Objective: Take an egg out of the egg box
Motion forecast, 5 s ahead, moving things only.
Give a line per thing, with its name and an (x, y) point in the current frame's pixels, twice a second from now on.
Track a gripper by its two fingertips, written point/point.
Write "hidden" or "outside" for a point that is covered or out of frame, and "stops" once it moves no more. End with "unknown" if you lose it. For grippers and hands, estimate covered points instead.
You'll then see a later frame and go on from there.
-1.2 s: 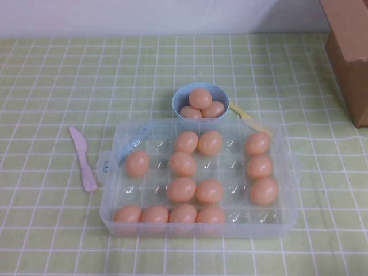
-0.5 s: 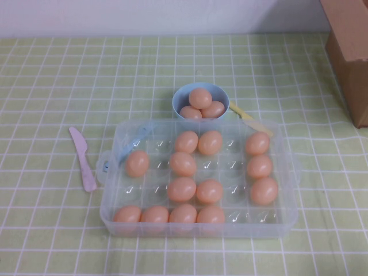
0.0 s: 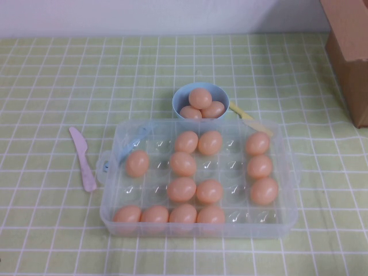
robot's left gripper: outside outside outside (31, 235)/(31, 235) (63, 179)/(63, 179) (138, 171)/(141, 173) (145, 189)/(165, 206) (143, 198)/(163, 215) (148, 209)/(169, 224) (151, 214)/(166, 225) (154, 120)/(171, 133)

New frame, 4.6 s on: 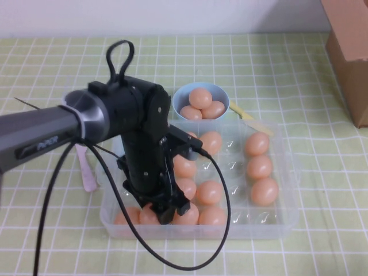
brown egg: (152, 215) hidden hidden (200, 72) (209, 72) (204, 80) (202, 82) (192, 85) (188, 87) stops
brown egg: (200, 98) (200, 98) (200, 98) (200, 98) (200, 98) hidden hidden (198, 110) stops
robot's left gripper: (151, 209)/(166, 220) (157, 98)/(174, 110) (178, 78)/(195, 84) (189, 67)/(207, 68) (210, 85)/(227, 88) (198, 96)/(214, 99) (196, 95)/(218, 101) (185, 77)/(198, 82) (145, 62)/(145, 62) (62, 124)/(62, 124) outside

